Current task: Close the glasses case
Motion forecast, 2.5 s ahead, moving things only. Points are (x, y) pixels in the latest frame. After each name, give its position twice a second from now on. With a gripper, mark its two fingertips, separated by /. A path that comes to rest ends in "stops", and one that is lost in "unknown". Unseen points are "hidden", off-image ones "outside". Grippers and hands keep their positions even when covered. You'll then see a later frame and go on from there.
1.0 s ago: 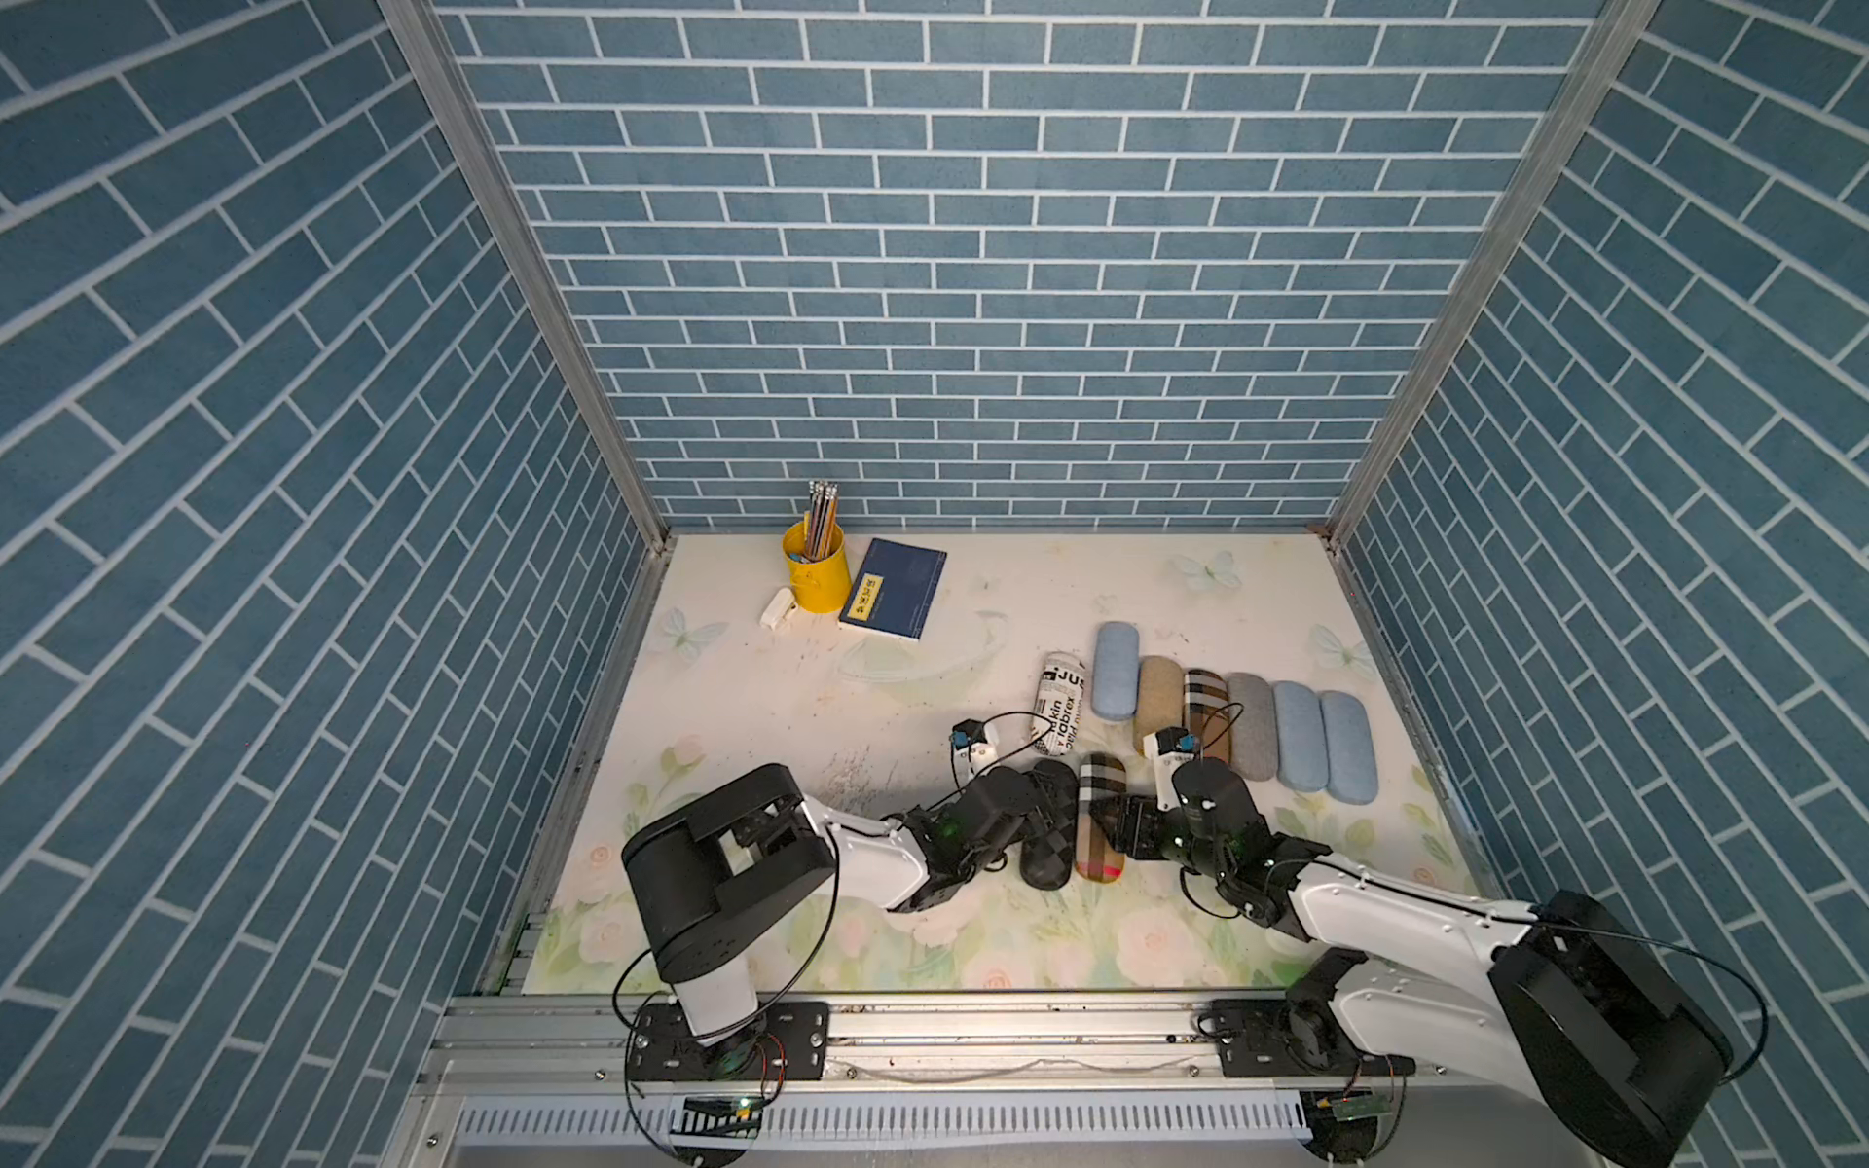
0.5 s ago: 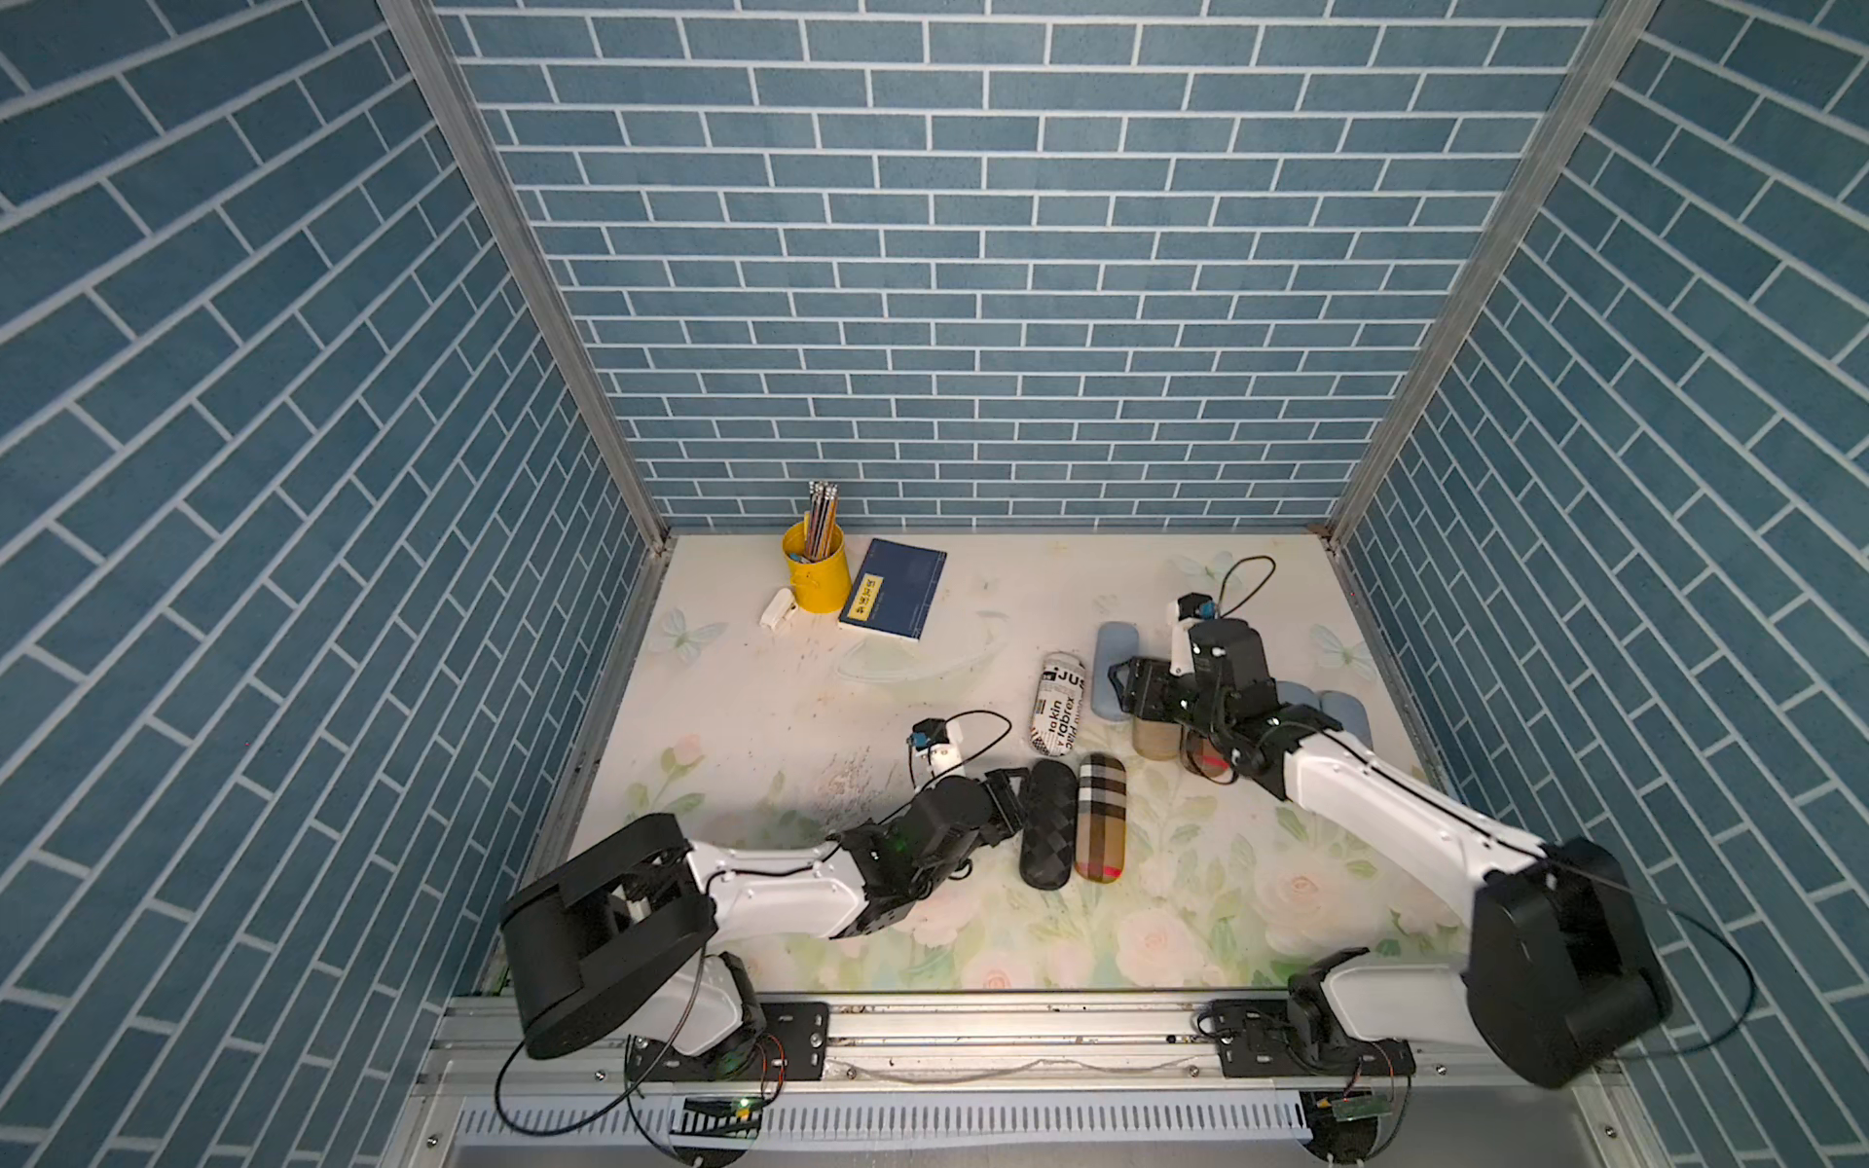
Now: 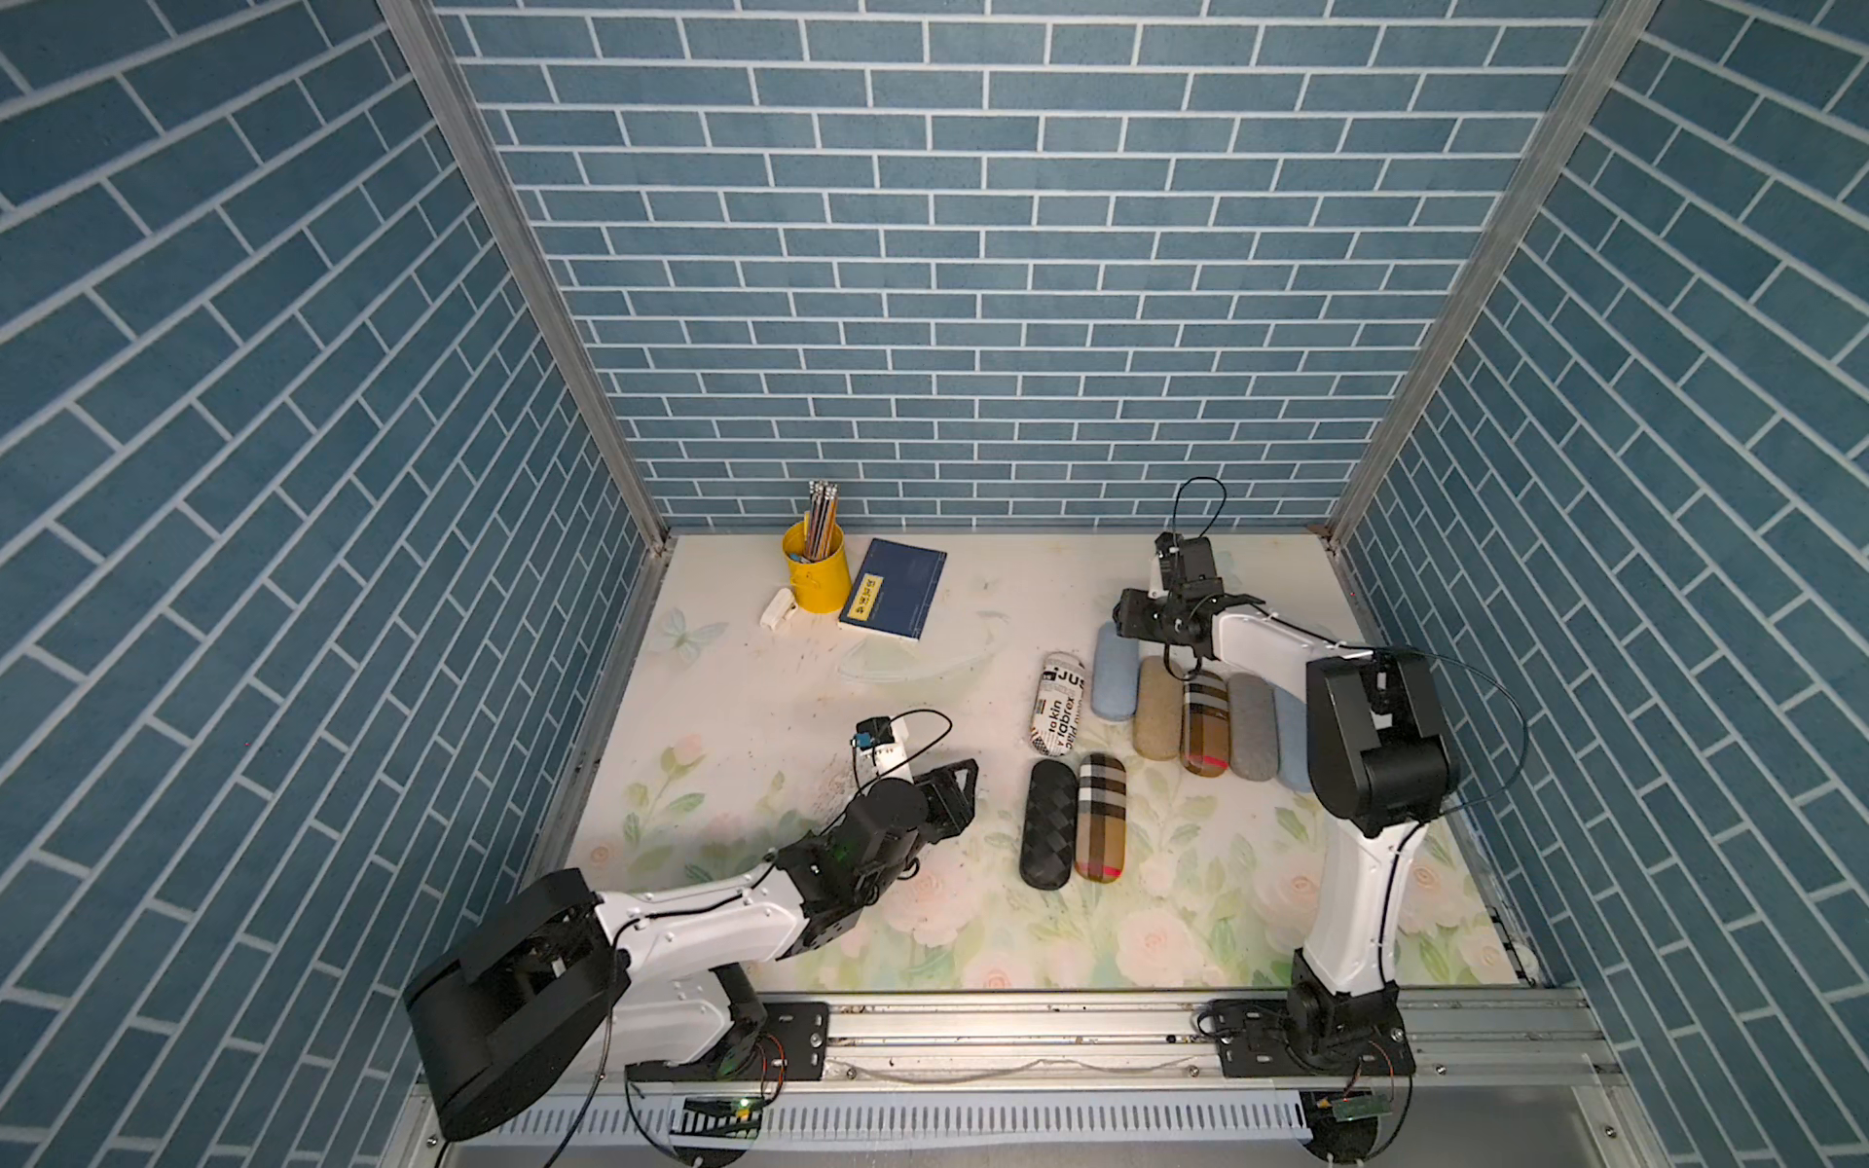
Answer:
robot's left gripper: (943, 774)/(974, 765) (965, 778)/(995, 770) (977, 770)/(1006, 762) (869, 709)/(923, 687) (704, 714)/(780, 682) (683, 707)/(757, 685)
robot's right gripper: (1113, 612)/(1146, 617) (1105, 629)/(1129, 631) (1104, 654)/(1129, 655) (1182, 647)/(1252, 655) (1262, 716)/(1339, 736) (1251, 680)/(1327, 693)

